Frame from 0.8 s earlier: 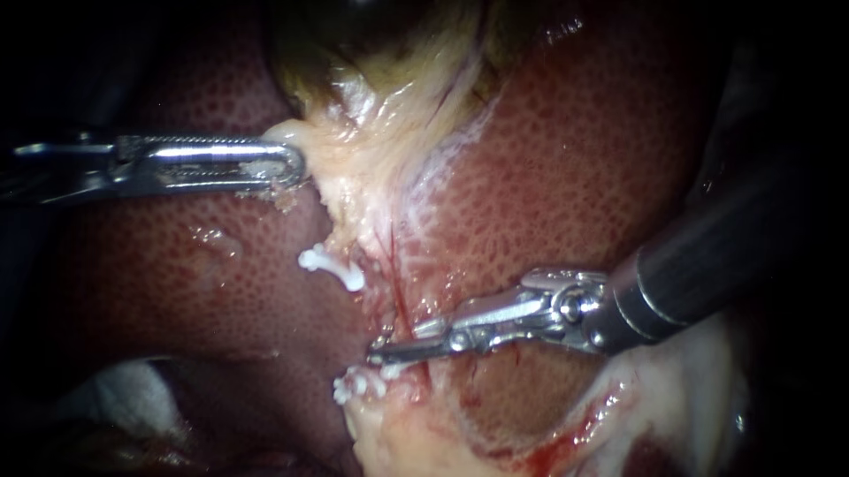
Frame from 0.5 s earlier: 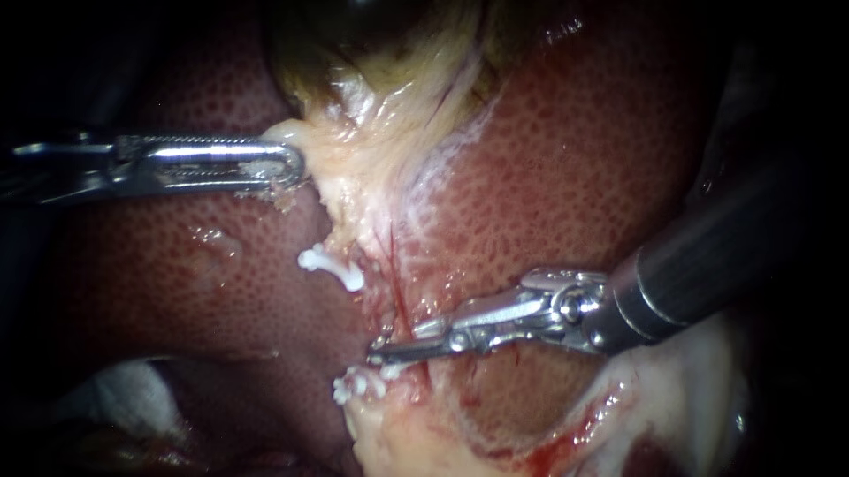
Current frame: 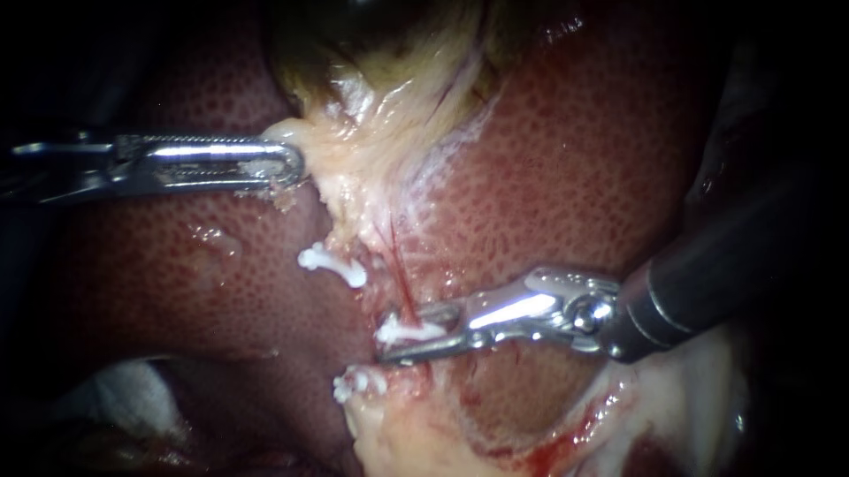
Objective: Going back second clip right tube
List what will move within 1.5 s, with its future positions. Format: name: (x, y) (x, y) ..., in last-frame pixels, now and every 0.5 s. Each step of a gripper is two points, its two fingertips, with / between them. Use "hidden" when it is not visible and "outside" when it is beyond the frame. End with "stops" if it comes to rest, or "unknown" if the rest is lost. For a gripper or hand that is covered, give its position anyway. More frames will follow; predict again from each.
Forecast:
left gripper: (304, 167)/(300, 156) (303, 168)/(299, 157) (302, 169)/(299, 159) (348, 201)/(344, 191)
right gripper: (378, 358)/(386, 318) (394, 347)/(411, 292) (487, 306)/(488, 243) (517, 293)/(515, 227)

